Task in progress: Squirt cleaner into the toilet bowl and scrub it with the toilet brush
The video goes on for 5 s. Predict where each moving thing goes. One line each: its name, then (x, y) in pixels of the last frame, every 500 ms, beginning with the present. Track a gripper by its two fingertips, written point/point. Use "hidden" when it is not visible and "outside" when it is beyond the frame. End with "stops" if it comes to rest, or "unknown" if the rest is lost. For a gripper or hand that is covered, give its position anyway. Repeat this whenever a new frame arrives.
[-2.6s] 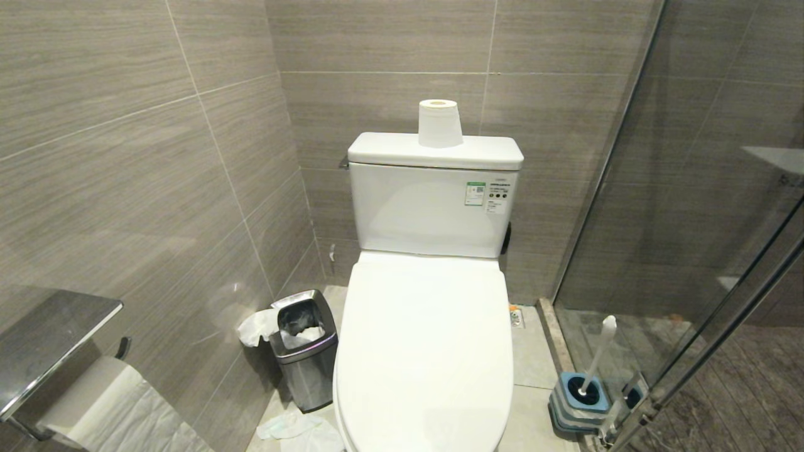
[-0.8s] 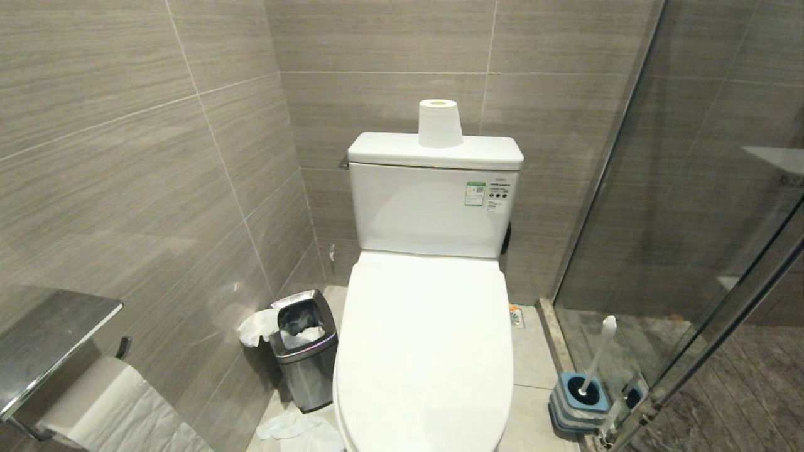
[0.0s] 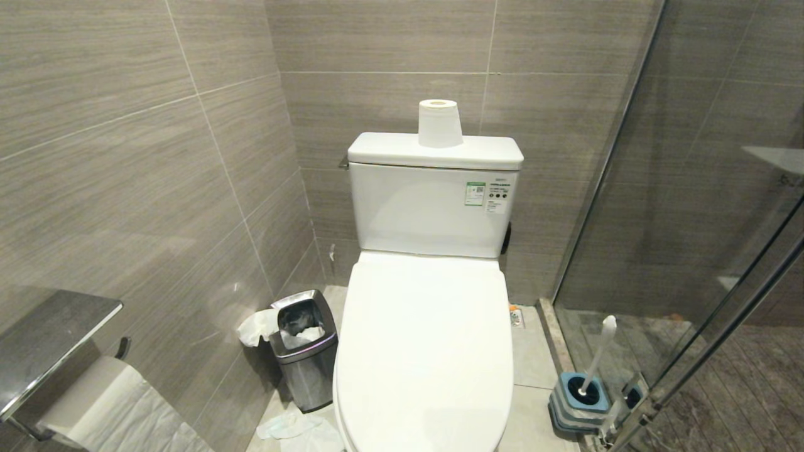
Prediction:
robot's left gripper: outside outside outside outside outside outside outside outside outside outside (55, 345)/(57, 345)

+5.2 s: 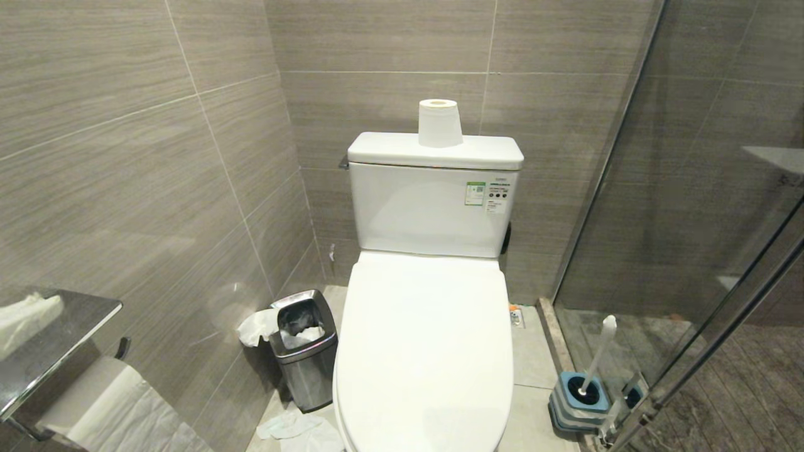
robot's left gripper: (63, 299)/(66, 300) (126, 243)/(128, 243) (189, 233)/(191, 233) (237, 240)/(238, 241) (258, 242)/(260, 242) (260, 267)/(261, 267) (271, 283)/(273, 284) (287, 299)/(288, 299) (307, 300)/(307, 300) stops

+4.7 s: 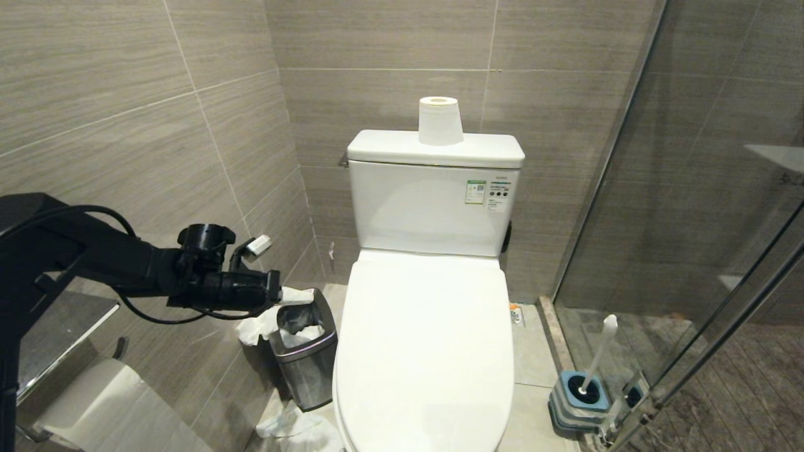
robot's left gripper: (311, 299)/(312, 298) (313, 300)/(314, 299) (321, 313)/(321, 313) (315, 330)/(316, 330) (318, 341)/(319, 340) (318, 346)/(318, 346) (309, 353)/(318, 345) (309, 370)/(324, 363) (318, 386)/(336, 382) (321, 390)/(344, 388) (308, 385)/(328, 379)

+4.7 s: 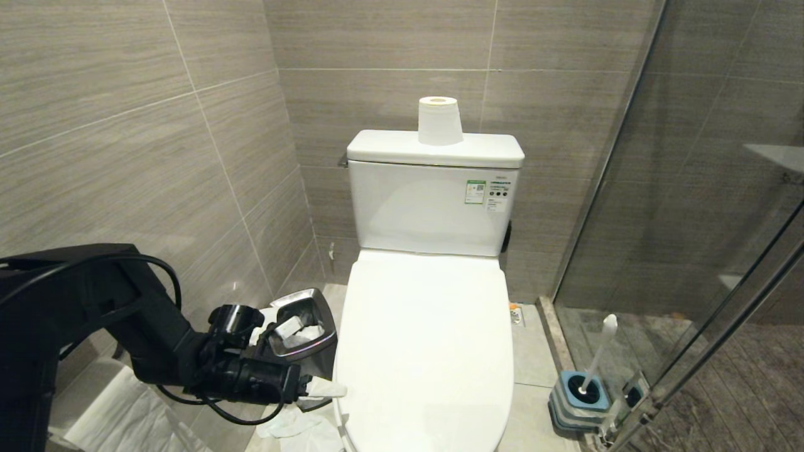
robot's left gripper: (321, 393)/(344, 390) (305, 388)/(325, 383) (308, 390)/(327, 386) (310, 392)/(330, 386) (316, 395)/(336, 387) (316, 396)/(336, 388) (317, 393)/(337, 386) (328, 391)/(346, 387) (329, 392)/(348, 387) stops

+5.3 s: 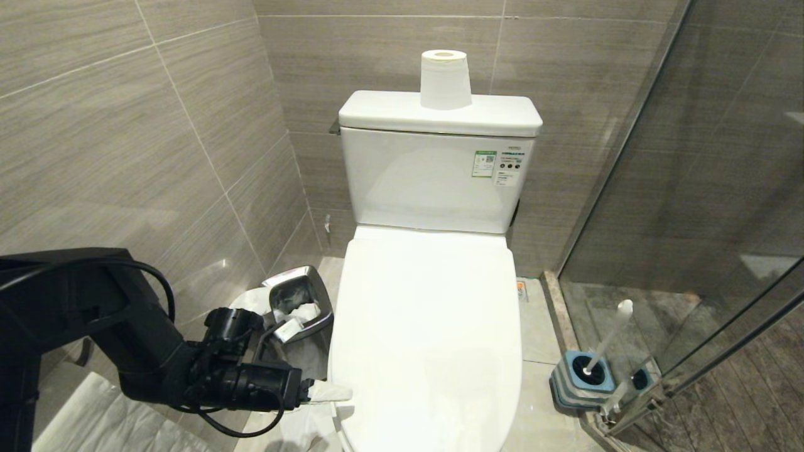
robot's left gripper: (327, 398)/(350, 396) (326, 405)/(350, 402) (324, 403)/(347, 400) (324, 402)/(346, 398) (316, 393)/(337, 389) (313, 396)/(331, 391) (322, 395)/(345, 396) (326, 401)/(352, 404) (329, 401)/(355, 405) (331, 402)/(357, 405) (340, 406)/(367, 418)

